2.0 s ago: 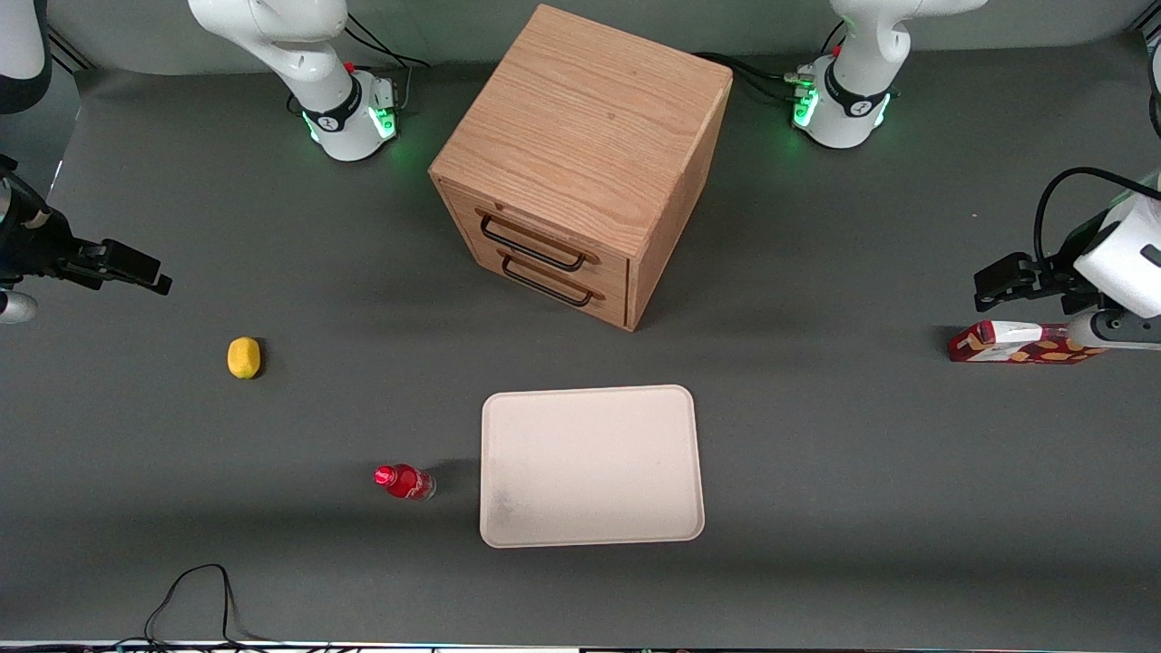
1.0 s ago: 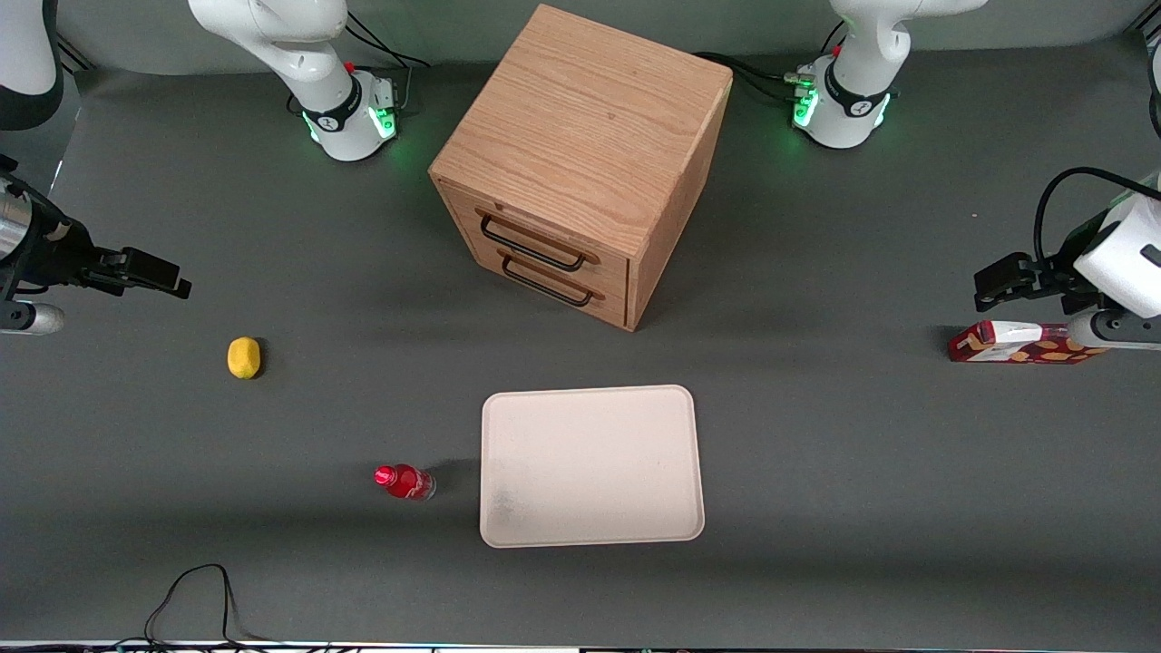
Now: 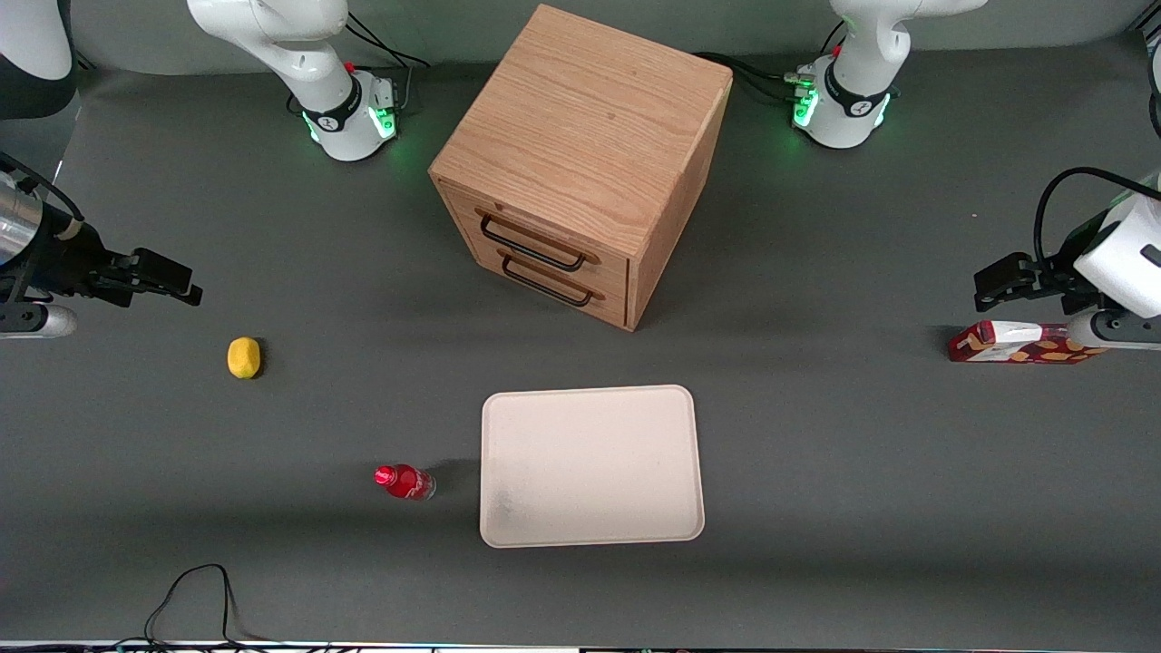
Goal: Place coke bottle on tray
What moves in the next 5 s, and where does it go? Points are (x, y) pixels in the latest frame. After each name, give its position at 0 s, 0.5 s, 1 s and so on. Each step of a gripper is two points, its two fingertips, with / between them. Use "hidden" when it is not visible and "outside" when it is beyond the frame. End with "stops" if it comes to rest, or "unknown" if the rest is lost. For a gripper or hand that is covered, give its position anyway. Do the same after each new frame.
gripper: (135, 301)/(199, 300) (138, 304)/(202, 301) (194, 356)/(259, 346) (293, 439)/(356, 421) (333, 480)/(387, 464) (349, 477)/(406, 461) (356, 470)/(402, 459) (362, 473)/(405, 463) (363, 484)/(406, 474) (377, 483)/(406, 476) (382, 483)/(401, 479)

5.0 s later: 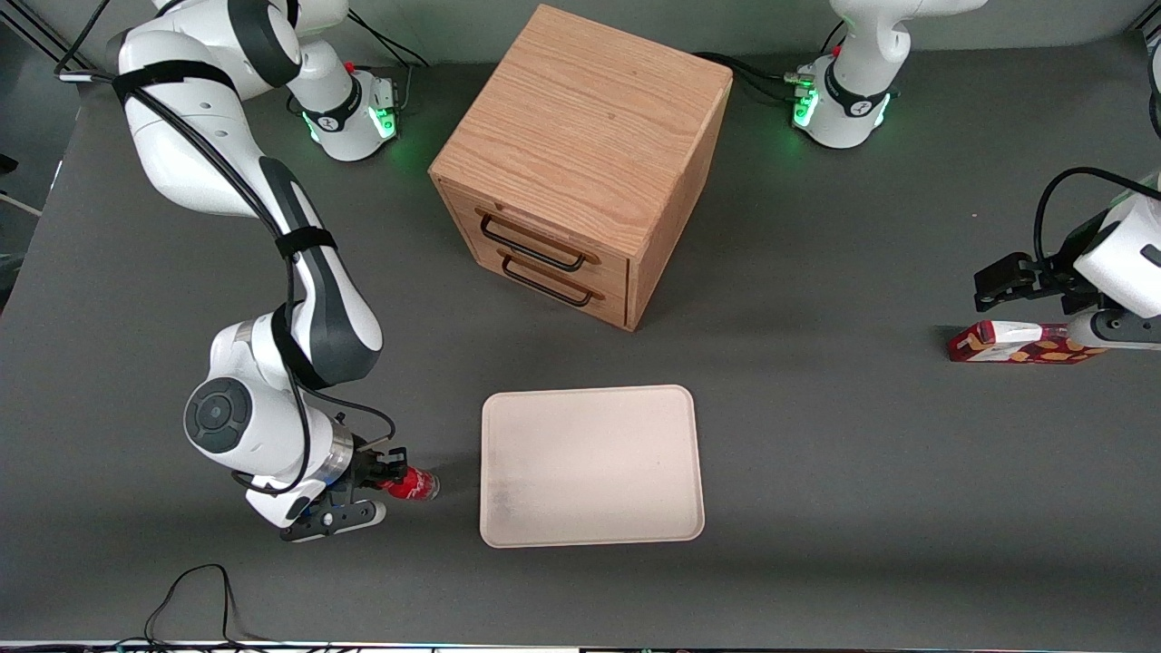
red coke bottle: (410, 483) (390, 464) (370, 445) (354, 464) (384, 487) (472, 513) (504, 506) stops
gripper: (382, 483)/(401, 479) (373, 475)/(392, 471) (337, 448)/(357, 443) (276, 431)/(301, 426) (350, 478)/(374, 472) (436, 510)/(457, 504) (486, 494)/(506, 487) (487, 493)/(506, 486) (485, 489)/(504, 482) (471, 489)/(506, 476) (456, 490)/(512, 470)

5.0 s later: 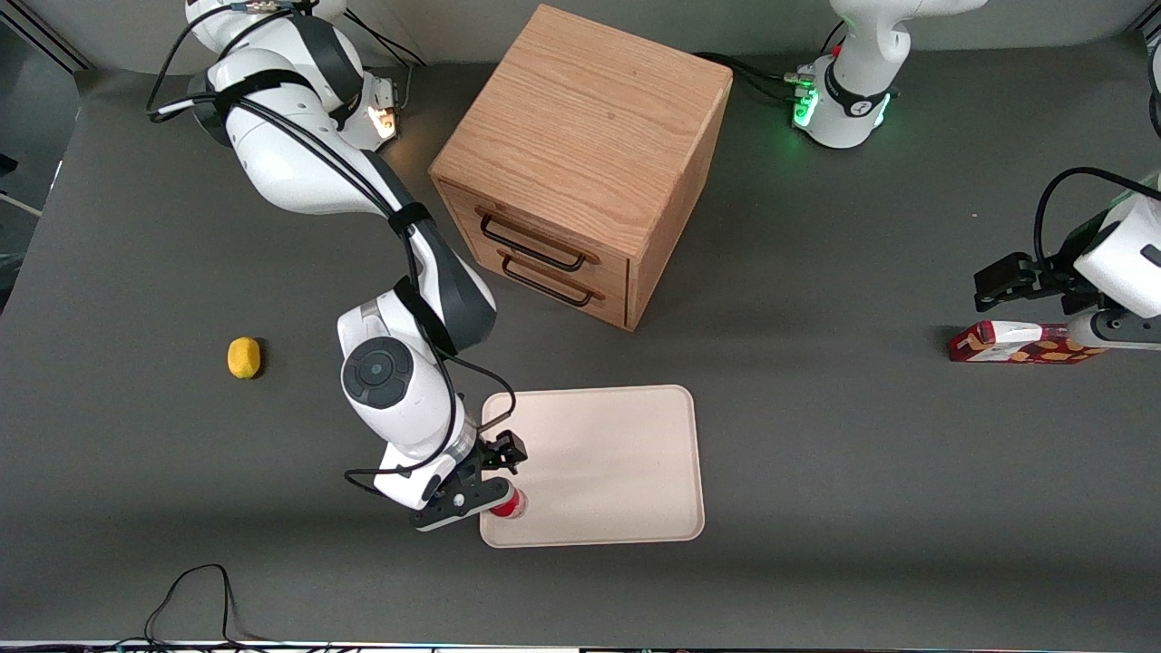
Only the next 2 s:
gripper: (457, 491)/(513, 470) (410, 467)/(472, 448) (273, 423)/(337, 418) (167, 370)/(230, 375) (149, 338)/(212, 339)

